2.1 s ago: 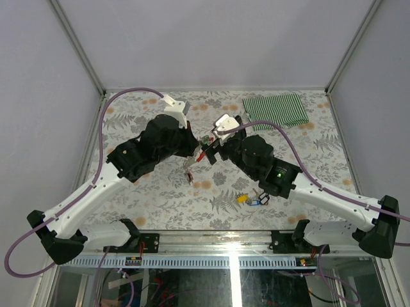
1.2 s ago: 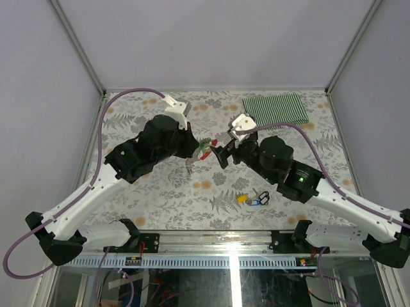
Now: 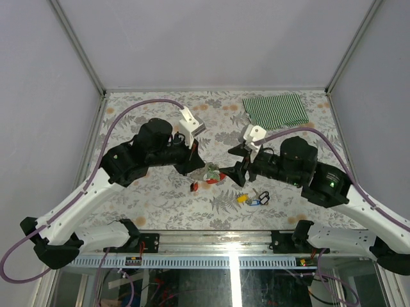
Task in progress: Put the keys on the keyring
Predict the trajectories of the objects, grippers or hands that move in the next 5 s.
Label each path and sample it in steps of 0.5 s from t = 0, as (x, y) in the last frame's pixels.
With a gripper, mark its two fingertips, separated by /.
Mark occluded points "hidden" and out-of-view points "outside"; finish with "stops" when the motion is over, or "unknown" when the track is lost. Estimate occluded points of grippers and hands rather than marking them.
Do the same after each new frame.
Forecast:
red-handled metal keyring holder with keys: (209, 173) (209, 172) (209, 168) (211, 171) (210, 171) (212, 167) (214, 167) (214, 175) (214, 181) (214, 183) (214, 186)
robot's left gripper: (205, 164)/(205, 164) (204, 162)/(204, 162) (206, 158)/(206, 158) (210, 161)/(210, 161) (211, 161)/(211, 161) (211, 160)/(211, 160) (210, 159)/(211, 160) (200, 151)/(210, 161) (185, 150)/(195, 167) (195, 156)/(198, 168) (205, 163)/(206, 171)
robot's right gripper: (219, 169)/(228, 151) (226, 168)/(235, 155) (216, 169)/(227, 150) (209, 173)/(217, 149) (206, 170)/(211, 152) (207, 166)/(210, 157) (209, 162)/(209, 162) (210, 171)/(210, 171) (210, 182)/(210, 182) (211, 174)/(211, 174) (212, 178)/(212, 178)

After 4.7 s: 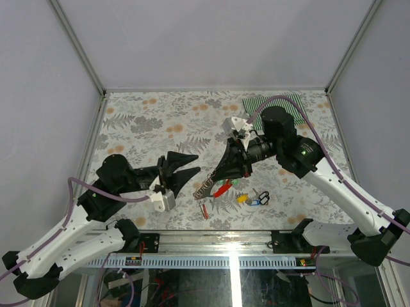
red-handled metal keyring holder with keys: (214, 185) (214, 187) (214, 188) (213, 188) (212, 187) (212, 186) (213, 176) (210, 166) (216, 168) (214, 171) (212, 174)
robot's left gripper: (201, 159)/(202, 169) (207, 166)/(207, 173) (209, 169)/(209, 176) (210, 172)/(210, 179) (211, 173)/(211, 175) (211, 174)/(211, 174) (210, 171)/(210, 171) (210, 152)/(210, 152) (212, 150)/(212, 150) (210, 159)/(210, 160) (211, 160)/(211, 161)
robot's right gripper: (212, 177)/(212, 177) (212, 178)/(212, 178) (211, 179)/(211, 178) (211, 178)/(211, 178) (211, 178)/(210, 178) (211, 178)/(210, 177) (218, 179)/(216, 163) (229, 164)/(232, 149) (225, 162)/(227, 151) (220, 164)/(220, 157) (216, 163)/(216, 156)

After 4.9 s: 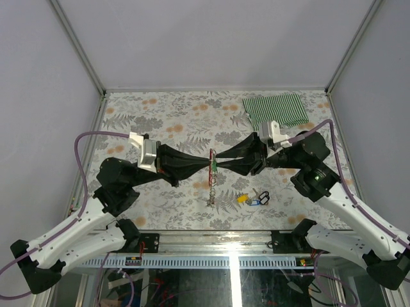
red-handled metal keyring holder with keys: (212, 174) (212, 173) (213, 172) (213, 171) (228, 155) (226, 150) (222, 141) (218, 138) (218, 144) (218, 148) (217, 162)
robot's left gripper: (210, 160)/(210, 161) (211, 160)/(211, 160) (212, 159)/(212, 159) (208, 154)/(209, 162) (194, 137)/(205, 152) (206, 140)/(222, 152) (217, 147)/(232, 157) (215, 146)/(217, 147) (216, 150)/(216, 150) (210, 149)/(217, 155) (206, 162)/(209, 170)
robot's right gripper: (217, 163)/(216, 156) (214, 163)/(214, 157) (213, 161)/(213, 161) (214, 162)/(214, 162) (224, 142)/(224, 142) (225, 133)/(225, 133) (225, 127)/(225, 127) (224, 128)/(224, 128) (224, 134)/(224, 134) (221, 140)/(221, 140) (220, 153)/(220, 153)

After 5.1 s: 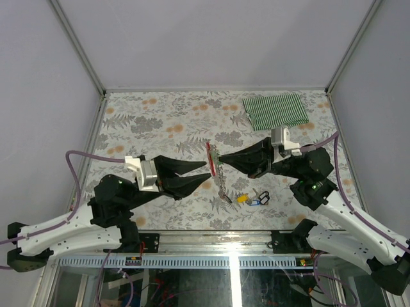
red-handled metal keyring holder with keys: (217, 168) (219, 170) (221, 173) (219, 174) (218, 174) (216, 175) (214, 176) (219, 179) (223, 182) (216, 186) (209, 188)
robot's left gripper: (209, 165)/(213, 174) (214, 164)/(218, 174) (218, 164)/(221, 174) (220, 168)/(222, 176) (220, 171)/(221, 173) (219, 167)/(219, 167) (222, 174)/(222, 175) (213, 173)/(213, 173) (209, 174)/(209, 174) (210, 176)/(210, 176) (211, 177)/(211, 177)
robot's right gripper: (220, 157)/(220, 157) (220, 164)/(220, 164) (220, 167)/(220, 167) (219, 167)/(219, 167) (220, 169)/(220, 169) (224, 172)/(223, 164) (233, 171)/(235, 162) (233, 176)/(234, 168) (226, 178)/(227, 170) (212, 183)/(212, 176) (211, 180)/(211, 175)

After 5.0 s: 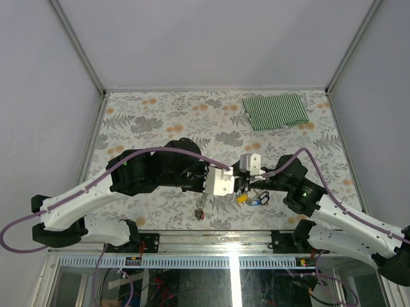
red-handled metal keyring holder with keys: (209, 189) (218, 184) (212, 185) (211, 184) (211, 185) (208, 189) (212, 191) (214, 191) (214, 191) (213, 190) (219, 186)
robot's left gripper: (211, 177)/(211, 177) (211, 176)/(211, 176) (204, 173)/(205, 180) (209, 177)/(210, 183) (213, 180)/(214, 186) (216, 183)/(216, 183) (216, 186)/(216, 186) (216, 186)/(216, 186) (216, 185)/(216, 186) (214, 181)/(214, 188) (211, 184)/(212, 191)
robot's right gripper: (211, 180)/(211, 174) (210, 177)/(210, 177) (213, 175)/(213, 175) (213, 179)/(213, 179) (214, 181)/(214, 181) (214, 182)/(214, 182) (221, 184)/(221, 178) (218, 186)/(218, 180) (215, 185)/(215, 181) (216, 182)/(216, 182) (218, 181)/(218, 181)

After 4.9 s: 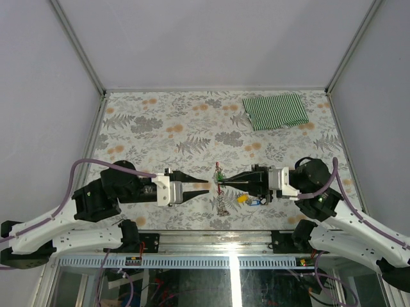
red-handled metal keyring holder with keys: (220, 185) (216, 186) (211, 188) (211, 189) (216, 189) (219, 189) (211, 192) (206, 194) stops
robot's left gripper: (210, 185)/(211, 192) (211, 184)/(211, 190) (214, 185)/(214, 189) (217, 186)/(217, 187) (216, 182)/(216, 182) (214, 181)/(214, 182) (211, 182)/(211, 182) (211, 182)/(211, 182) (211, 183)/(211, 183) (205, 179)/(204, 188) (190, 173)/(195, 191)

